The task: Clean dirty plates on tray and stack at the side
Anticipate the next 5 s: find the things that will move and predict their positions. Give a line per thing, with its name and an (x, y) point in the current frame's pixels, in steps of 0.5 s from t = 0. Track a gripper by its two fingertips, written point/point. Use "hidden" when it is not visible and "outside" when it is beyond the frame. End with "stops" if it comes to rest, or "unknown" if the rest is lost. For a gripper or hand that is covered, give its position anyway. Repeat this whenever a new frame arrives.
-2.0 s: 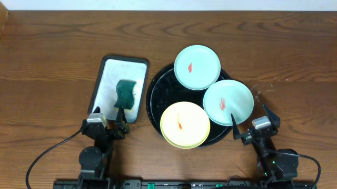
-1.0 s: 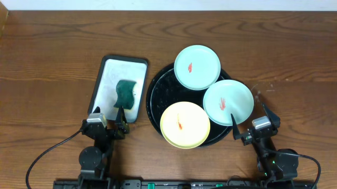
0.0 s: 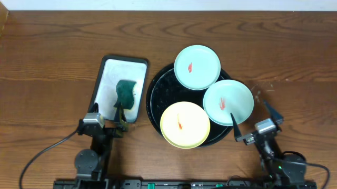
robot's left gripper: (98, 104)/(120, 103) (87, 82)/(112, 78) (100, 85)/(123, 81) (116, 94)/(132, 91) (126, 97)/(127, 97) (117, 92)/(127, 91) (118, 107)/(129, 104) (123, 104)/(125, 104) (115, 94)/(129, 90) (115, 90)/(126, 88) (121, 90)/(122, 89)
robot's right gripper: (232, 113)/(262, 100) (233, 83)/(263, 64) (214, 71)/(234, 63) (208, 73)/(226, 66) stops

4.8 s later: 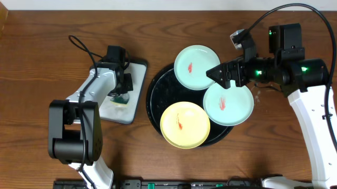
green and yellow sponge: (122, 92) (121, 91) (121, 92) (120, 96) (120, 86) (130, 81) (151, 75) (172, 75) (172, 80) (180, 82) (190, 84)
mint green plate: (197, 67) (197, 67) (197, 67) (197, 67) (196, 69) (191, 76) (187, 81) stops
robot's left gripper: (121, 89)/(122, 89) (119, 86)/(120, 86) (119, 90)/(120, 89) (119, 95)/(120, 95) (114, 81)/(116, 81) (122, 78)/(123, 78) (149, 69)/(151, 68) (186, 74)/(187, 73) (171, 78)/(173, 78) (177, 74)/(179, 74) (190, 82)/(191, 82)
robot's right gripper: (207, 73)/(225, 66) (208, 72)/(225, 65) (214, 69)/(234, 65) (212, 64)/(226, 63) (217, 69)/(220, 69) (215, 79)/(215, 79) (208, 82)/(208, 82) stops

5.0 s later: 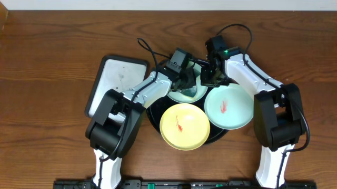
green and yellow sponge: (190, 84) (178, 78) (166, 66) (165, 62) (142, 65) (117, 80) (115, 92) (115, 97) stops
mint green plate: (186, 82) (184, 83) (173, 82) (173, 82) (172, 82) (172, 82) (175, 82) (188, 73) (202, 75) (208, 81) (209, 81)
robot's left gripper: (190, 82)/(191, 82) (171, 73)/(173, 73) (158, 65)/(159, 65) (155, 61)/(157, 61) (135, 56)/(137, 55) (108, 74)/(110, 73) (115, 92)/(117, 92) (112, 92)/(113, 91) stops
robot's right gripper: (208, 84)/(208, 84) (207, 84)/(207, 84) (207, 85)/(207, 85) (208, 84)/(208, 84) (194, 81)/(199, 81) (193, 79)/(200, 79) (195, 81)/(195, 81) (211, 56)/(211, 56) (206, 55)/(206, 55) (222, 62)/(233, 62) (224, 80)/(236, 85)

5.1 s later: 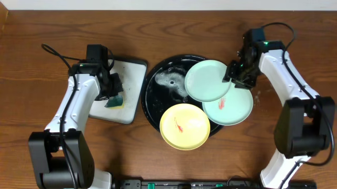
mint green plate: (209, 81) (202, 74) (196, 68) (191, 62) (192, 57) (191, 59) (191, 59) (191, 59) (203, 63) (230, 56) (264, 78)
robot's right gripper: (223, 82)/(234, 87) (226, 86)/(226, 86) (220, 63)/(220, 63) (211, 58)/(211, 58) (214, 52)/(214, 52) (209, 54)/(209, 54) (209, 54)/(209, 54) (209, 53)/(209, 53) (231, 58)/(231, 58) (250, 58)/(250, 58) (307, 93)/(307, 93)

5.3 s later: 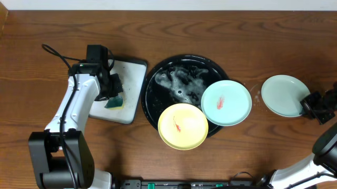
green and yellow sponge: (115, 97) (115, 97) (115, 97) (115, 96) (118, 94) (139, 87) (168, 85) (189, 85) (188, 81) stops
mint green plate: (226, 103) (226, 103) (226, 103) (220, 92) (200, 81) (195, 85) stops
robot's left gripper: (112, 92)/(113, 92) (112, 92)/(113, 91) (112, 92)/(113, 91) (112, 92)/(113, 91) (116, 89)/(117, 89) (135, 83)/(136, 82) (188, 73)/(190, 72) (184, 81)/(186, 81) (185, 76)/(186, 76) (200, 82)/(202, 81) (186, 82)/(187, 82)
robot's right gripper: (302, 114)/(303, 114) (298, 94)/(307, 105) (245, 107)/(257, 110) (244, 92)/(244, 92) (218, 83)/(218, 83) (216, 87)/(216, 87) stops

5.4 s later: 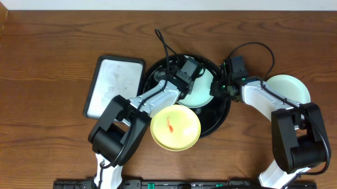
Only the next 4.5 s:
green and yellow sponge: (187, 82) (186, 83) (185, 83) (185, 80) (166, 61) (136, 72) (115, 87) stops
mint green plate: (193, 86) (193, 87) (193, 87) (192, 85) (192, 88) (194, 87) (201, 71) stops
yellow plate: (175, 128) (176, 128) (176, 128) (173, 127) (171, 128) (168, 130) stops
robot's left gripper: (178, 78)/(179, 78) (198, 88)/(199, 88) (194, 89)/(196, 89) (177, 73)/(178, 73) (162, 56)/(164, 56) (121, 75)/(123, 74) (111, 82)/(112, 82) (112, 82)/(113, 82) (112, 82)/(113, 82) (123, 74)/(124, 73)
robot's right gripper: (214, 90)/(214, 90) (214, 90)/(214, 90) (215, 90)/(215, 90) (213, 90)/(213, 90) (214, 91)/(214, 91) (217, 92)/(217, 92) (220, 57)/(220, 57) (206, 54)/(206, 54) (206, 54)/(206, 54) (207, 58)/(207, 58)

